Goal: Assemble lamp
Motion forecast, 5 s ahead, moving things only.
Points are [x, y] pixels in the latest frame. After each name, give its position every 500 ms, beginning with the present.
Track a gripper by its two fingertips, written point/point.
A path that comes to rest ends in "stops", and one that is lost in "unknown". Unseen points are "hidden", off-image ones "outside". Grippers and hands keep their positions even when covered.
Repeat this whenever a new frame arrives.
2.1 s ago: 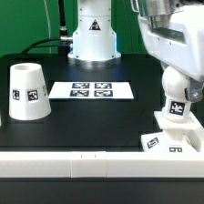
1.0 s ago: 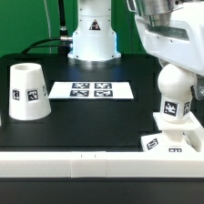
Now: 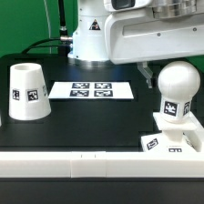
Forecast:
gripper: [159, 86]/outside [159, 90]/outside [170, 92]/[199, 77] [174, 94]/[190, 77] [186, 96]/[176, 79] [186, 99]/[166, 82] [182, 97]/[167, 84] [173, 98]/[170, 83] [164, 97]/[178, 83] [159, 95]/[185, 84] [154, 92]/[192, 86]

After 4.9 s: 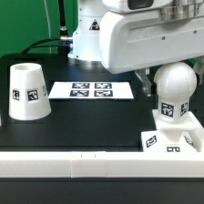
gripper: [155, 93]/[191, 85] [155, 89]/[195, 88] [158, 86]/[196, 91] [168, 85]/[197, 95] [167, 85]/[200, 95] [161, 87]/outside [158, 90]/outside [159, 95]/[199, 83] [165, 97]/[191, 82] [172, 99]/[180, 81] [184, 100]/[173, 83]

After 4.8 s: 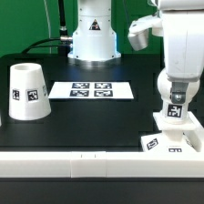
gripper: [179, 99]/[175, 82] [189, 99]/[169, 84] [186, 99]/[163, 86] [180, 99]/[161, 86] [170, 99]/[165, 85] [165, 98]/[174, 85] [160, 95]/[184, 86] [157, 93]/[193, 87] [165, 91]/[202, 90] [160, 89]/outside [140, 85]/[183, 82]

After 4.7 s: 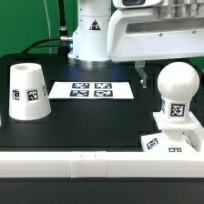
white conical lamp shade: [29, 92] [29, 92] [29, 92] [29, 92] [29, 92] [29, 92] [29, 92] [29, 92] [29, 92] [35, 91] [35, 90]
gripper: [155, 87]/[201, 84] [136, 85]/[179, 82] [137, 86]/[180, 83] [90, 70]/[127, 65] [69, 68]/[106, 63] [59, 64]/[94, 60] [31, 61]/[65, 56] [28, 66]/[62, 61] [31, 76]/[63, 71] [44, 76]/[52, 75] [48, 76]/[50, 76]

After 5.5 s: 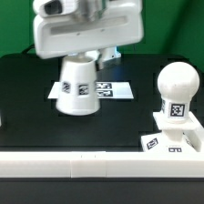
white lamp bulb: [178, 91] [178, 91] [178, 91] [178, 91] [178, 91] [177, 90] [176, 88] hidden [167, 89] stops
white square lamp base: [171, 135] [171, 135] [171, 135] [171, 135] [171, 135] [171, 135] [169, 132] [166, 131] [162, 130] stops
white conical lamp shade: [78, 86] [105, 57] [122, 37] [143, 28] [171, 25] [182, 56] [176, 76] [171, 85] [165, 93] stops
gripper: [86, 73]/[88, 73] [133, 31]/[136, 30] [140, 21]/[142, 20] outside [195, 4]/[199, 3] outside [196, 57]/[199, 56] [185, 57]/[198, 54] [163, 49]/outside [174, 37]/outside [175, 37]/outside

